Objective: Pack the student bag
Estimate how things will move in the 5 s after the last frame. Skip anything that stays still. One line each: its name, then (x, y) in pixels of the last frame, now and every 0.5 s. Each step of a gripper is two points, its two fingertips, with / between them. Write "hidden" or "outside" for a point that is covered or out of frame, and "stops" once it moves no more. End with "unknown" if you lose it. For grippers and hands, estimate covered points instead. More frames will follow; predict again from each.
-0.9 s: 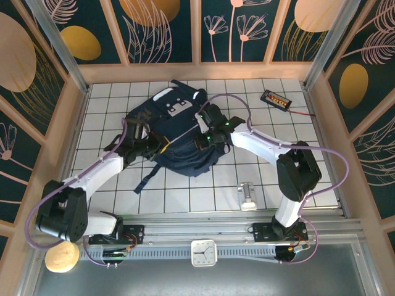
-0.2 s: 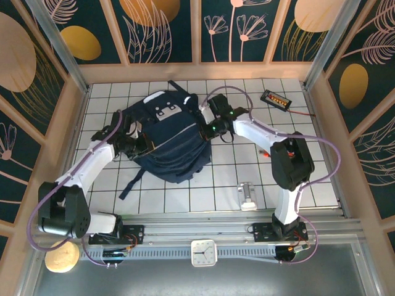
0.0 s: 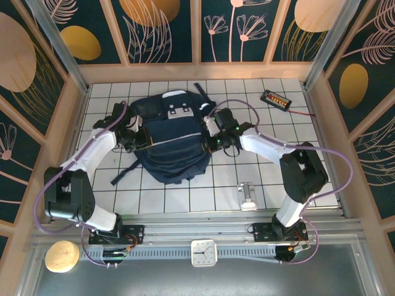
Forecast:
navy blue backpack: (172, 135) (173, 133) (173, 133) (173, 132) (173, 130) (172, 130) (172, 129) (174, 124) (177, 120) stops
robot's left gripper: (148, 144)/(148, 144) (132, 140)/(149, 129) (148, 158)/(147, 138) (160, 151)/(160, 136) (162, 148)/(162, 148) (158, 143)/(158, 143) (158, 141)/(158, 141) (163, 142)/(163, 142) (170, 135)/(178, 122) (129, 136)/(147, 124) (97, 146)/(120, 136)
robot's right gripper: (205, 146)/(205, 146) (185, 157)/(185, 157) (181, 157)/(181, 157) (177, 157)/(177, 157) (177, 157)/(177, 157) (188, 146)/(188, 146) (187, 142)/(188, 141) (216, 117)/(225, 118) (248, 116)/(258, 119) (271, 111)/(287, 113) (262, 128)/(276, 131)

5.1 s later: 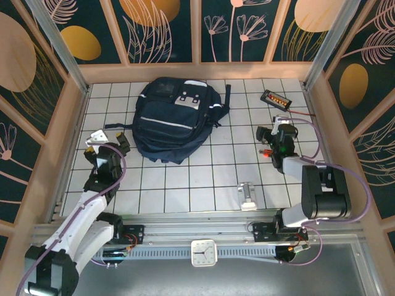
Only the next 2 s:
robot's left gripper: (94, 146)/(116, 135) (95, 144)/(116, 134) (101, 136)/(123, 130) stops
robot's right gripper: (262, 128)/(276, 129) (265, 134)/(279, 136) (269, 132)/(284, 134) (267, 131)/(288, 134) (267, 131)/(288, 134)

